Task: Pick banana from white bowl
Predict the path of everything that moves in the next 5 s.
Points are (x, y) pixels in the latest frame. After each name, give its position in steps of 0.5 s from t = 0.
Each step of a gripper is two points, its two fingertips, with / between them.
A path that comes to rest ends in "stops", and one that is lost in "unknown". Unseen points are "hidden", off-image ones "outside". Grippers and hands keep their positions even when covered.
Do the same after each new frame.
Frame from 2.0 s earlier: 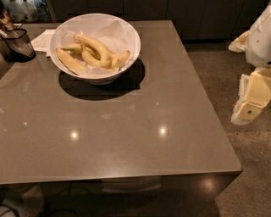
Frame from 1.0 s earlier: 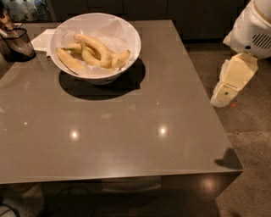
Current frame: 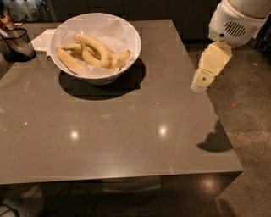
robot gripper: (197, 89)/(213, 79) (177, 78)/(194, 67) (158, 66)/(174, 56) (144, 60)/(161, 49) (130, 54)/(147, 43) (115, 47)/(132, 36) (100, 44)/(117, 29) (91, 45)/(113, 28) (89, 45)/(108, 31) (90, 47)/(105, 36) (90, 50)/(106, 39)

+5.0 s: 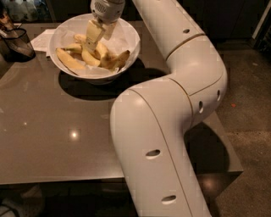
long curved yellow banana: (97, 47) (97, 47) (97, 47) (97, 47) (97, 47) (97, 47) (97, 47) (95, 49) (93, 50) (92, 49) (89, 45)
robot gripper: (90, 50)/(106, 39) (91, 52)/(107, 41) (93, 54)/(111, 43) (96, 56)/(113, 45) (97, 57)/(113, 47) (94, 58)/(109, 50) (93, 59)/(108, 51) (97, 58)/(107, 51) (97, 58)/(105, 51) (96, 54)/(104, 47) (93, 48)/(102, 42)

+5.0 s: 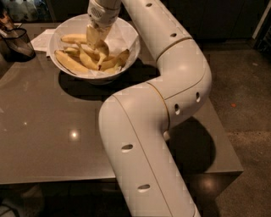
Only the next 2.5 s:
long curved yellow banana: (89, 45) (87, 42) (84, 38) (80, 35) (75, 33) (69, 30)
robot gripper: (93, 48)/(102, 42) (91, 46)/(100, 38) (89, 43)/(98, 35) (86, 40)/(94, 32) (81, 38)/(89, 31) (76, 36)/(85, 29)

